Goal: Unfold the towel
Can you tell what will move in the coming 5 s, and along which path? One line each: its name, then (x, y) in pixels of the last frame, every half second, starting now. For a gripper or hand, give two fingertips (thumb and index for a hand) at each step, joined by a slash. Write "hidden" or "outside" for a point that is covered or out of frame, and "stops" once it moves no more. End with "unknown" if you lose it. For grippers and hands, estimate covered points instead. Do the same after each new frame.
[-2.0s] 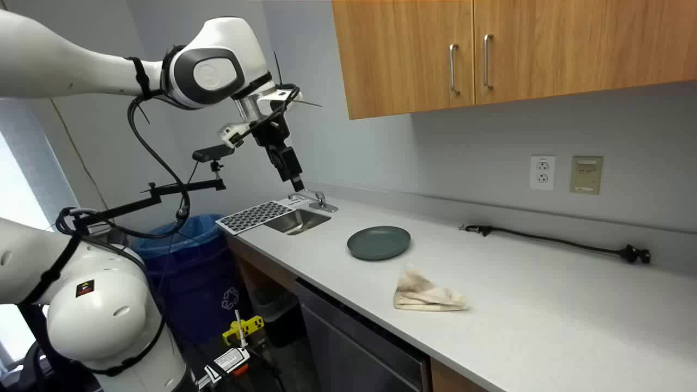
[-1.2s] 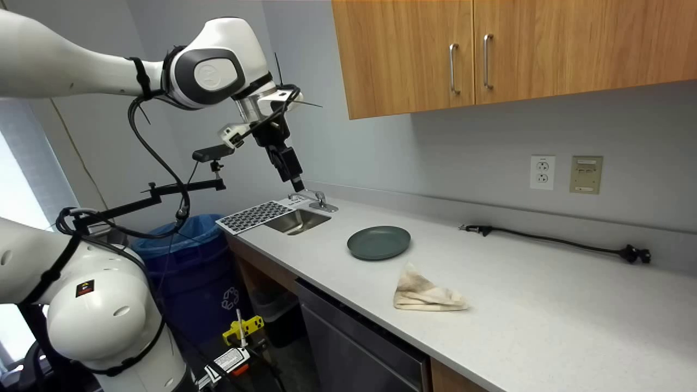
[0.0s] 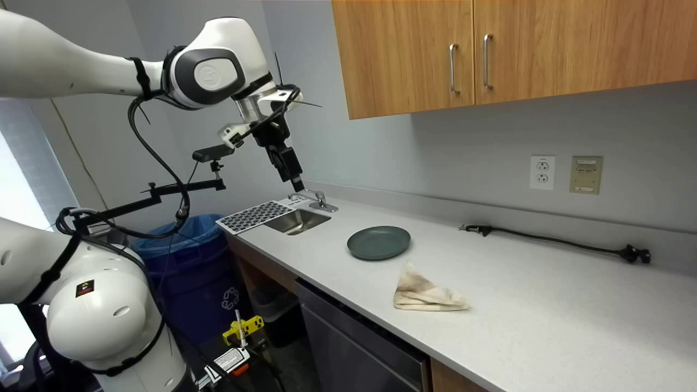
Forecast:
human hand: outside outside outside outside outside outside outside (47, 294)/(50, 307) outside outside (22, 306)/(37, 320)
gripper: (301, 189)/(289, 180) (302, 191)/(290, 182) (305, 206)/(294, 196) (316, 236)/(305, 225) (326, 268)/(316, 254) (328, 273)/(317, 258) (331, 276)/(320, 261) (364, 275)/(351, 260) (404, 281)/(390, 267) (433, 292)/(423, 276) (436, 292)/(426, 276)

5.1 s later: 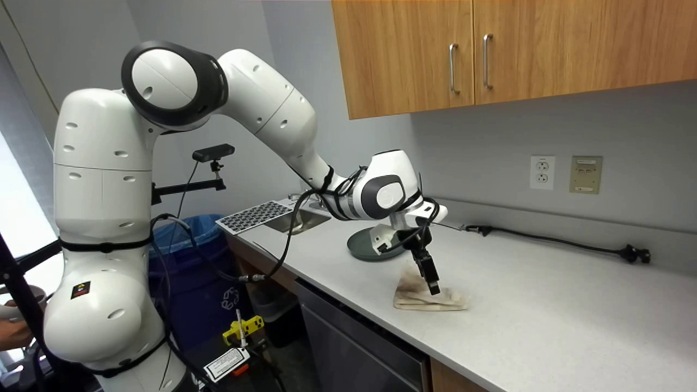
stained beige towel: (425, 294) (425, 294) (425, 294) (425, 294) (425, 294) (425, 294) (431, 292) (440, 287) (469, 271) (505, 259) (473, 268)
human hand: (22, 306)/(37, 320) (33, 323)/(46, 332) outside (35, 351)/(48, 362) (36, 351)/(49, 362) (35, 350)/(48, 361) (41, 314)/(50, 328) (50, 266)/(53, 286) (29, 259)/(38, 283) outside outside
gripper: (436, 292)/(426, 276) (439, 280)/(432, 263) (440, 288)/(441, 269) (446, 294)/(452, 275) (447, 304)/(455, 285) (451, 304)/(456, 293) (454, 299)/(455, 298) (471, 269)/(471, 268) (491, 225)/(491, 225) (491, 203)/(491, 202) (445, 237)/(445, 237)

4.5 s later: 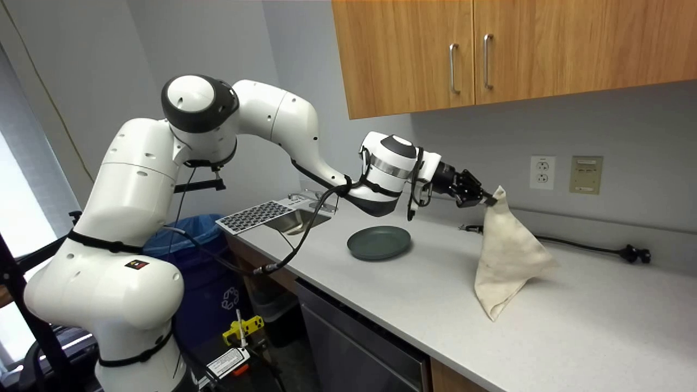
stained beige towel: (507, 258) (475, 267) (443, 276) (416, 284) (409, 291) (409, 291) (409, 291) (409, 291) (410, 292) (414, 298) (419, 307)
human hand: outside outside outside (40, 262)/(50, 274) (46, 277)/(54, 286) (40, 300)/(52, 309) (34, 324)/(48, 334) (33, 334)/(48, 345) (30, 340)/(45, 352) (19, 351)/(35, 364) (15, 344)/(32, 355)
gripper: (493, 202)/(493, 201) (448, 236)/(448, 235) (405, 248)/(405, 248) (369, 269)/(369, 267) (384, 268)/(383, 258) (406, 273)/(405, 263) (420, 282)/(420, 282) (427, 299)/(427, 299) (429, 303)/(429, 303) (432, 309)/(432, 309) (449, 331)/(449, 330)

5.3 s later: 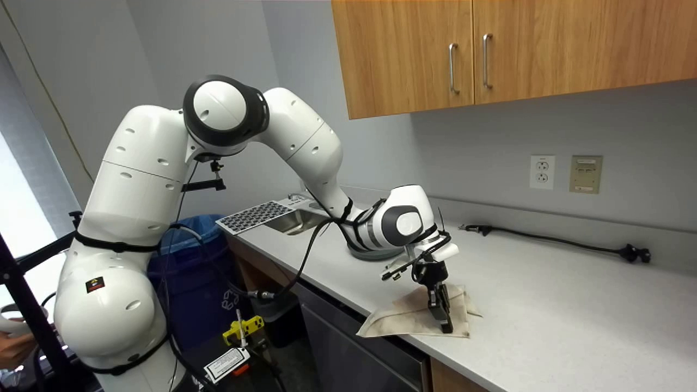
stained beige towel: (423, 314) (423, 314) (423, 314) (423, 314) (423, 314) (423, 313) (426, 311) (433, 301) (440, 293) stops
human hand: (17, 328)/(35, 340) (31, 301)/(47, 312) (46, 301)/(58, 313) (55, 314)/(64, 327) (59, 326)/(68, 340) (58, 326)/(67, 341) (54, 320)/(64, 335) outside outside outside outside
gripper: (449, 331)/(449, 330) (444, 303)/(444, 294) (436, 280)/(437, 267) (429, 280)/(434, 265) (433, 289)/(442, 272) (435, 293)/(443, 280) (441, 290)/(443, 288) (449, 269)/(450, 268) (436, 249)/(436, 248) (426, 249)/(426, 248) (417, 250)/(417, 250)

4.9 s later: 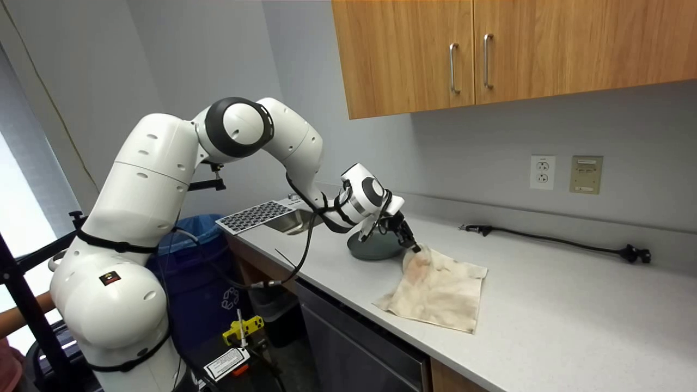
human hand: outside outside outside (23, 280)/(39, 281) (16, 286)/(33, 287) (20, 291)/(38, 295) (26, 297)/(47, 302) (27, 294)/(47, 299) (26, 288)/(45, 294) (25, 282)/(43, 288) (33, 278)/(50, 285)
gripper: (418, 250)/(418, 250) (413, 254)/(412, 249) (415, 256)/(412, 244) (408, 268)/(406, 253) (400, 280)/(400, 274) (392, 288)/(392, 288) (387, 293)/(387, 293) (385, 298)/(385, 298) (383, 301)/(383, 301) (358, 291)/(357, 291) (353, 286)/(353, 286)

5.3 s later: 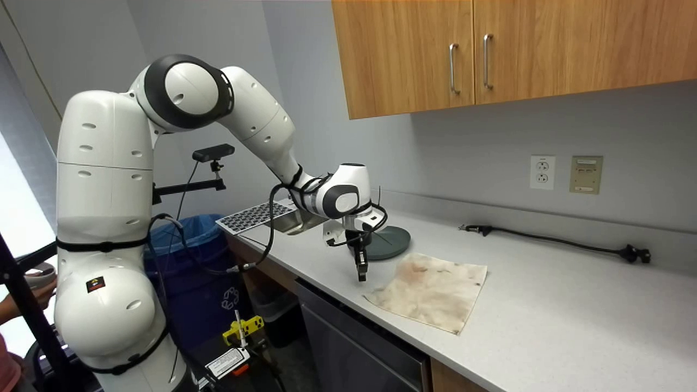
human hand: (38, 277)/(54, 284) (45, 296)/(57, 305) (47, 301)/(57, 310) (47, 298)/(57, 308) (45, 288)/(56, 298) (45, 285)/(56, 295) outside outside outside outside outside
gripper: (363, 280)/(363, 280) (380, 280)/(380, 279) (387, 285)/(387, 285) (387, 286)/(387, 286) (377, 286)/(377, 285) (375, 284)/(375, 284) (381, 272)/(381, 272) (388, 243)/(388, 243) (392, 222)/(391, 221) (391, 225)/(384, 218) (388, 233)/(373, 217)

